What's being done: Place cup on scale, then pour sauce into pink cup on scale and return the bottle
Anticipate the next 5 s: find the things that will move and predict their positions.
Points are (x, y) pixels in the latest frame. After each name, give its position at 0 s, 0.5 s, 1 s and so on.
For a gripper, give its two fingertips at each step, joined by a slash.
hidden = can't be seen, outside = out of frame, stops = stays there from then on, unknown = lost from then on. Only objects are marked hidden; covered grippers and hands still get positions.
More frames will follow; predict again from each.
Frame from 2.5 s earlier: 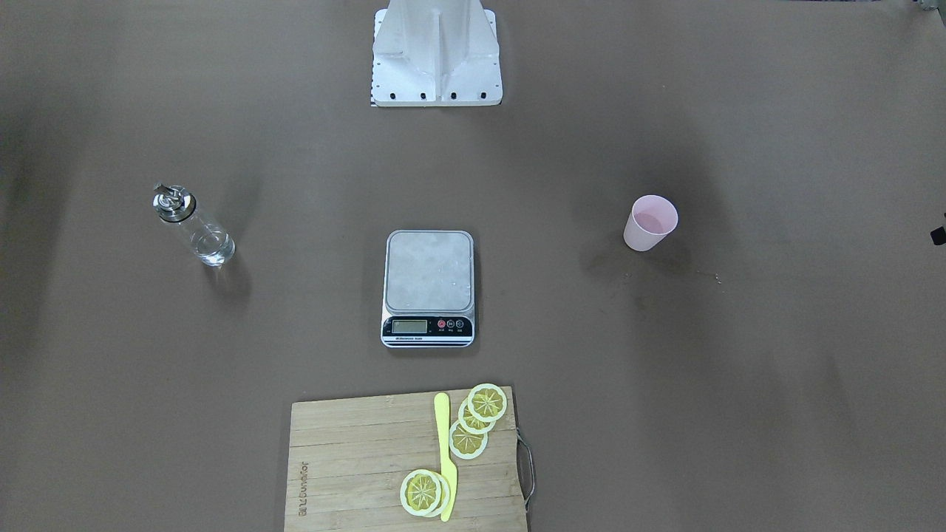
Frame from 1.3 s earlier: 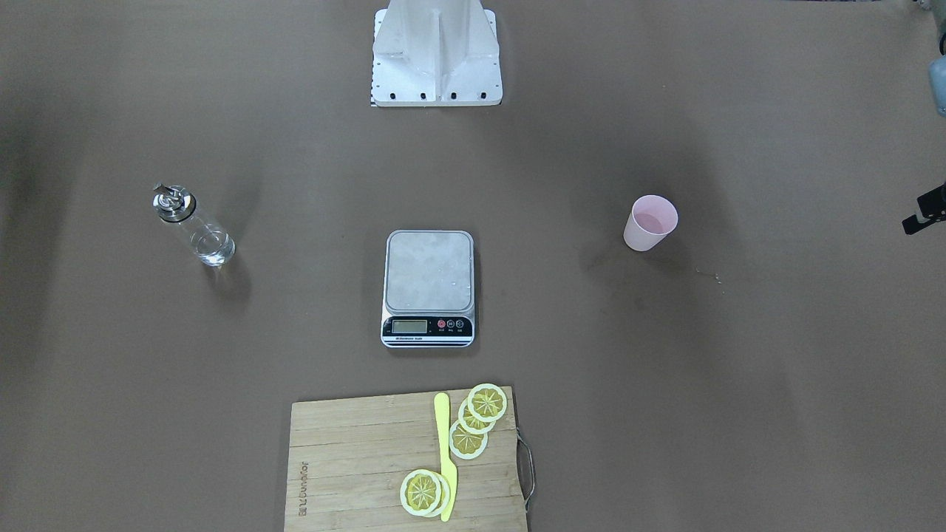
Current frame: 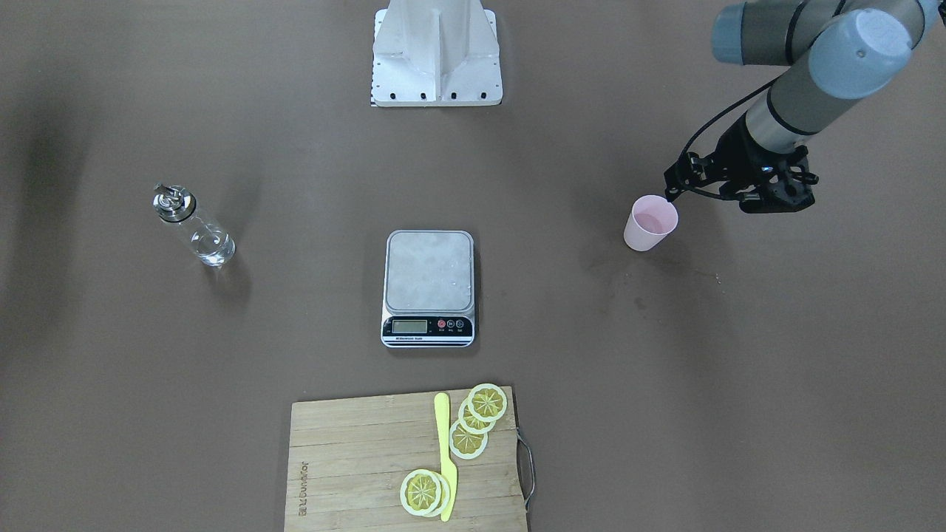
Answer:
pink plastic cup: (650, 223) (650, 223) (649, 223) (645, 222) (636, 222) (566, 222) (497, 223) (467, 230) (443, 239) (421, 247) (423, 256)
robot's left gripper: (722, 194)/(671, 195) (708, 200)/(659, 203) (707, 211)/(660, 215) (690, 212)/(660, 215) (662, 215)/(658, 215) (590, 222)/(589, 222) (519, 214)/(517, 214) (472, 216)/(471, 217) (449, 227)/(448, 227) (448, 235)/(446, 235) (450, 244)/(449, 244)
robot's right gripper: outside outside outside outside outside (46, 168)/outside (73, 168)/(13, 196) (90, 163)/(34, 196) (104, 158)/(51, 194) (101, 168)/(56, 210) (132, 166)/(94, 213)

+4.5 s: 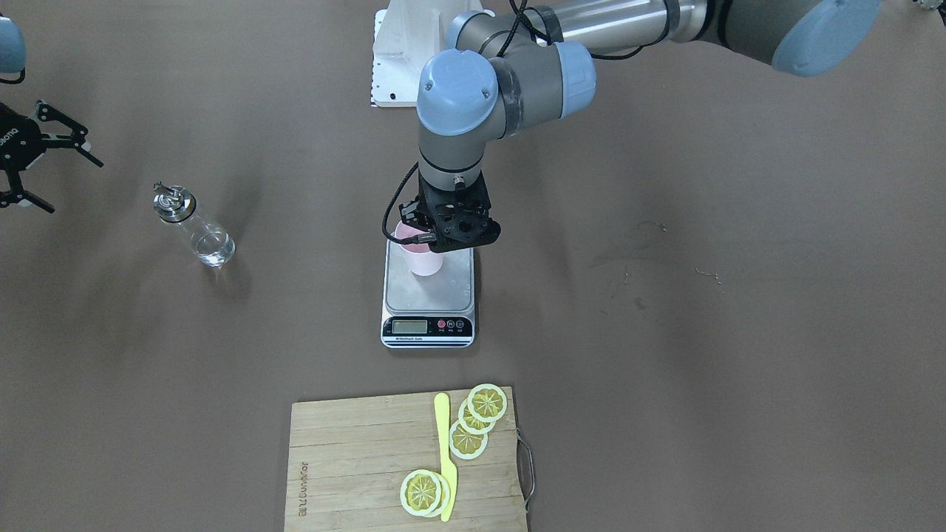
pink plastic cup: (421, 247) (423, 256) (424, 263) stops
robot's left gripper: (448, 235)/(446, 235) (450, 243)/(449, 243) (454, 252)/(452, 252) (464, 255)/(442, 259) (487, 254)/(433, 265) (545, 245)/(490, 256) (644, 237)/(589, 246) (676, 231)/(619, 239) (682, 233)/(625, 241) stops
robot's right gripper: (100, 167)/(55, 209) (131, 167)/(92, 213) (145, 180)/(109, 229) (153, 190)/(116, 238) (153, 193)/(120, 240) (168, 186)/(136, 234) (181, 193)/(148, 237) (195, 204)/(158, 246) (212, 209)/(174, 248) (217, 221)/(175, 259) (231, 220)/(192, 257)

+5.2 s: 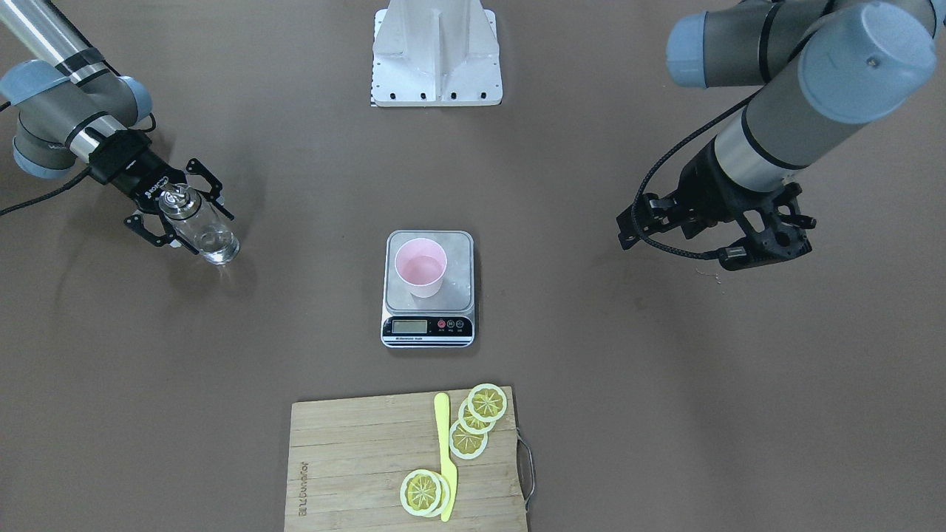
clear glass bottle with metal spout: (200, 225) (218, 233) (236, 241) (254, 249) (273, 249) (293, 248) (304, 254) (312, 263) stops
robot's right gripper: (233, 221)/(196, 256) (244, 230)/(216, 258) (262, 241)/(233, 268) (284, 260)/(249, 283) (300, 269)/(263, 289) (320, 262)/(280, 280) (327, 271)/(289, 286) (327, 279)/(292, 294) (314, 281)/(286, 297) stops

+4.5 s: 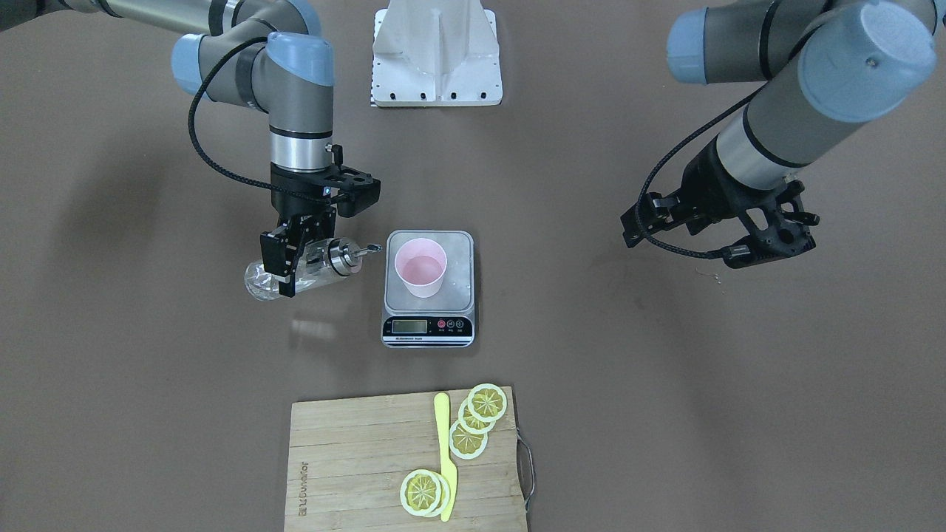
clear glass bottle with metal spout: (306, 269) (308, 268) (310, 269) (314, 274) (317, 278) (316, 276) (313, 273) (315, 273) (316, 272) (278, 277) (234, 282)
robot's right gripper: (312, 281)/(288, 298) (311, 281)/(290, 298) (310, 281)/(293, 299) (312, 285)/(300, 305) (312, 292)/(304, 312) (304, 287)/(302, 308) (300, 283)/(303, 305) (299, 282)/(303, 304) (303, 283)/(304, 303) (301, 282)/(285, 300) (271, 290)/(239, 310)

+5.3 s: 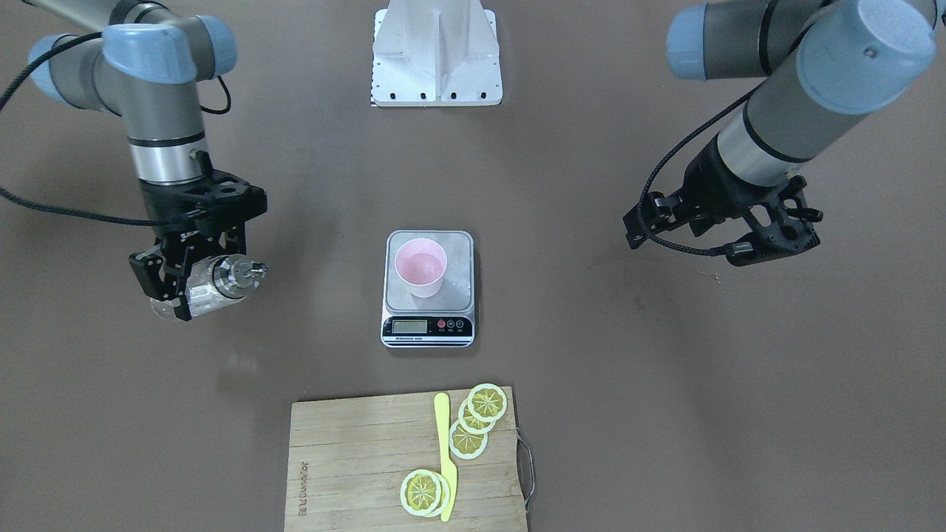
clear glass bottle with metal spout: (207, 285) (95, 284) (16, 284) (4, 286) hidden hidden hidden hidden (6, 281) (18, 281) (31, 282)
robot's right gripper: (226, 298)/(187, 320) (117, 292)/(68, 317) (37, 289)/outside (7, 286)/outside outside outside outside outside (36, 283)/outside (64, 283)/(25, 314) (67, 283)/(29, 313)

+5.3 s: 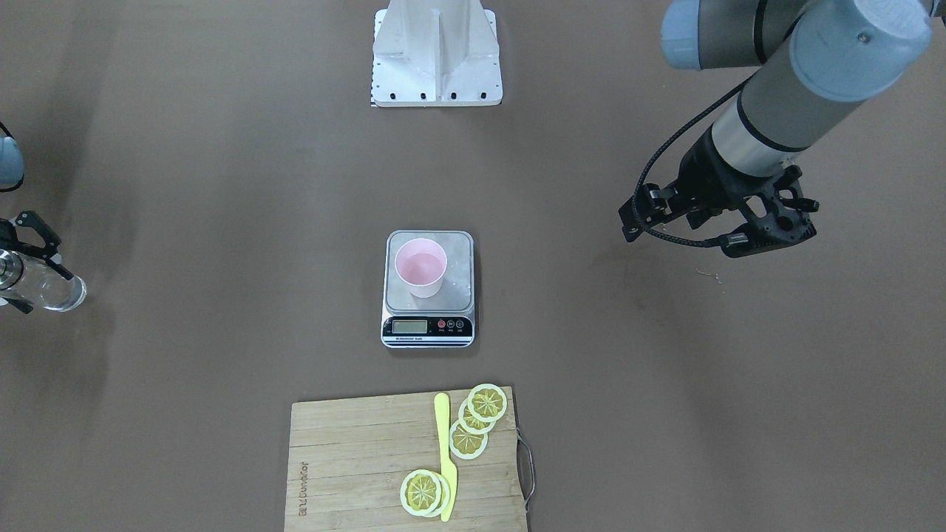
robot's left gripper: (690, 222)/(631, 234) (689, 222)/(631, 234) (690, 221)/(631, 232) (689, 218)/(631, 230) (689, 217)/(630, 229) (689, 217)/(631, 229) (691, 219)/(632, 231) (715, 225)/(654, 235) (846, 220)/(773, 221) outside/(907, 213) outside
robot's right gripper: (68, 282)/(30, 312) (70, 280)/(34, 309) (69, 278)/(33, 307) (71, 268)/(23, 307) (62, 248)/(11, 289) (33, 205)/outside outside outside outside outside outside

